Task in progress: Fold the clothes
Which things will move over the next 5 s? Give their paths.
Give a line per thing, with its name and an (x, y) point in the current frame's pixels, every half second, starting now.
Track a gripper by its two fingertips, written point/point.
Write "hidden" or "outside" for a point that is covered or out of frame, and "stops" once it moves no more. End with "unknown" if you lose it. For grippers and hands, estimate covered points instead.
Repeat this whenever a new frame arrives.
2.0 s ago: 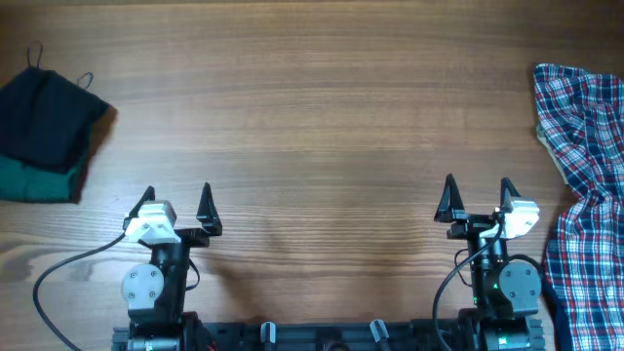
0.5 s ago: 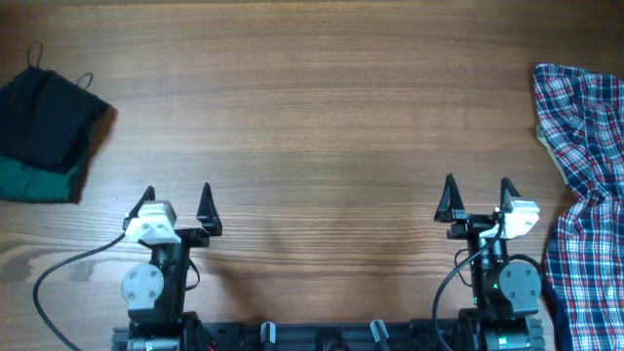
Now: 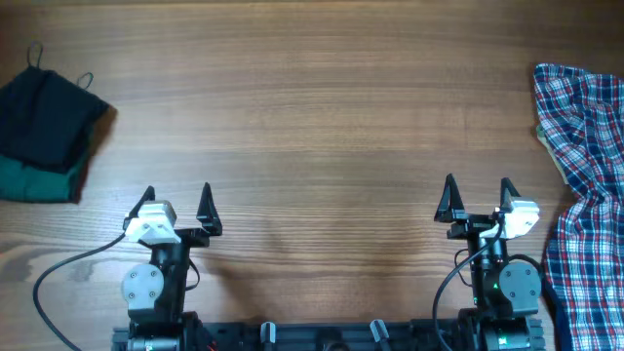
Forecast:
robot's right gripper: (451, 176)/(501, 179) (451, 176)/(501, 179) (451, 176)/(501, 179) (451, 176)/(501, 179) (451, 176)/(501, 179) (473, 172)/(526, 179) (491, 177)/(551, 183) (538, 163)/(590, 204) (579, 191)/(603, 235) (554, 228)/(572, 270) (555, 226)/(572, 263)

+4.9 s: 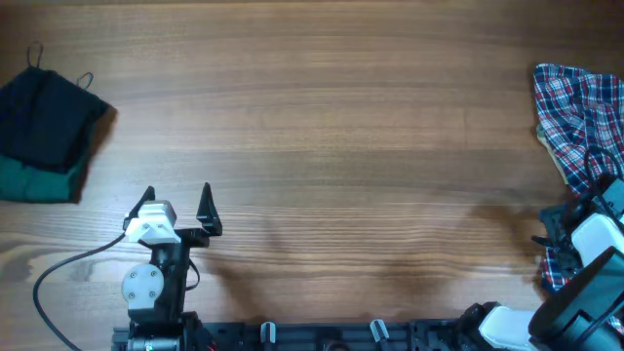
plaid sleeveless garment: (588, 205) (588, 205) (588, 203) (586, 197) (566, 165) (531, 132) (455, 135) (385, 126) (344, 107) (336, 104) (336, 104)
robot's left gripper: (152, 188)/(204, 185) (152, 188)/(204, 185) (152, 188)/(204, 185) (152, 188)/(204, 185) (152, 188)/(204, 185) (152, 188)/(204, 185) (152, 188)/(204, 185) (152, 188)/(204, 185) (152, 188)/(204, 185) (152, 188)/(204, 185) (169, 180)/(220, 186)
robot's right gripper: (556, 225)/(573, 265) (559, 232)/(569, 251) (551, 221)/(570, 256) (557, 227)/(558, 228) outside (501, 58)/(502, 57) (355, 99)/(355, 98) (309, 63)/(310, 62) (283, 61)/(316, 31) (345, 77)/(392, 65) (388, 129)/(436, 129)

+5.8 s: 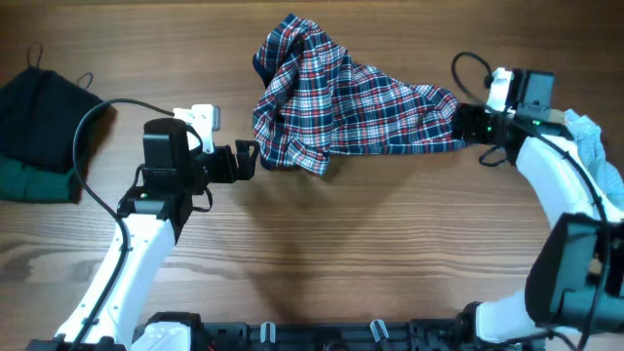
plaid sleeveless garment: (336, 104) (336, 104) (336, 104) (336, 104) (336, 104) (336, 106) (335, 110) (334, 113) (332, 116) (326, 118) (326, 119)
robot's left gripper: (215, 144)/(256, 145) (217, 153)/(257, 149) (248, 166)/(270, 157) (254, 168)/(276, 153) (263, 159)/(279, 145) (275, 149)/(275, 149) (238, 109)/(238, 109) (202, 107)/(202, 107) (161, 122)/(201, 109) (150, 150)/(193, 133) (173, 163)/(214, 148)
robot's right gripper: (454, 119)/(496, 123) (450, 134)/(470, 134) (450, 134)/(469, 134) (451, 134)/(468, 134) (451, 134)/(468, 134) (454, 136)/(455, 136) (481, 101)/(482, 101) (493, 110)/(494, 110) (499, 115)/(500, 115) (496, 116)/(497, 116) (489, 124)/(489, 124)

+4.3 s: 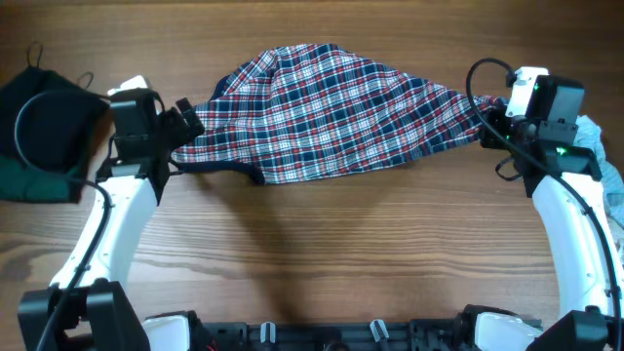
plaid sleeveless garment: (327, 117) (326, 119) (326, 118) (325, 118) (324, 118) (324, 118) (324, 118) (324, 117) (329, 112) (334, 107) (341, 111)
robot's left gripper: (145, 130)/(188, 110) (171, 168)/(212, 154) (184, 159)/(208, 151) (178, 125)/(187, 123) (181, 163)/(194, 159) (162, 170)/(192, 160) (177, 163)/(185, 160) (172, 143)/(172, 143) (153, 97)/(153, 97) (131, 46)/(131, 46) (111, 29)/(111, 29)
robot's right gripper: (497, 115)/(498, 115) (489, 123)/(490, 123) (489, 124)/(489, 124) (489, 120)/(490, 121) (489, 122)/(490, 122) (489, 122)/(490, 122) (489, 122)/(490, 122) (489, 122)/(490, 122) (500, 106)/(501, 106) (540, 46)/(541, 46) (582, 35)/(584, 35)

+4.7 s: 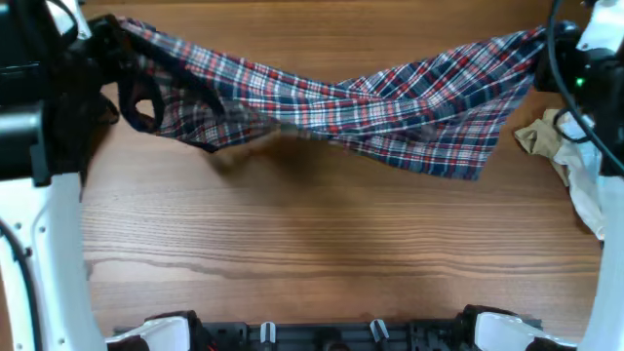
plaid sleeveless garment: (336, 105) (343, 115) (351, 81) (359, 17) (326, 40) (333, 75) (337, 80) (338, 88) (338, 101) (340, 111) (341, 113)
robot's left gripper: (114, 32)/(114, 32) (101, 27)/(101, 27) (94, 52)/(94, 52) outside (178, 33)/(178, 33) (190, 103)/(190, 103) (205, 148)/(205, 148) (192, 144)/(192, 144) (170, 166)/(170, 166) (171, 176)/(177, 172) (110, 107)/(150, 78)
robot's right gripper: (555, 38)/(556, 39) (596, 41)/(598, 41) (582, 69)/(583, 69) outside (463, 39)/(464, 39) (457, 120)/(458, 120) (471, 144)/(472, 144) (475, 159)/(475, 159) (491, 179)/(492, 180) (496, 187)/(506, 191) (480, 117)/(525, 131)

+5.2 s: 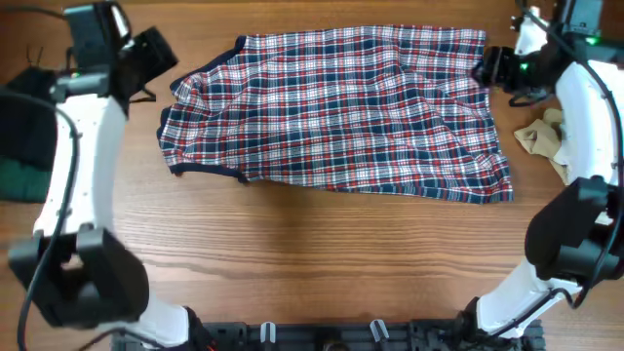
robot's left gripper: (134, 65)/(166, 47) (209, 82)/(212, 81) (204, 84)/(207, 84) (174, 83)/(180, 82) (146, 45)/(175, 40) (170, 113)/(211, 92) (155, 144)/(200, 120) (165, 173)/(202, 150) (166, 171)/(203, 149) (173, 167)/(200, 152) (157, 151)/(190, 139)
robot's right gripper: (472, 73)/(502, 81) (447, 82)/(452, 83) (448, 94)/(453, 95) (454, 90)/(472, 93) (464, 57)/(506, 62) (489, 111)/(536, 132) (501, 154)/(542, 185) (486, 164)/(524, 193) (478, 168)/(514, 195) (481, 167)/(510, 190) (480, 167)/(510, 190)

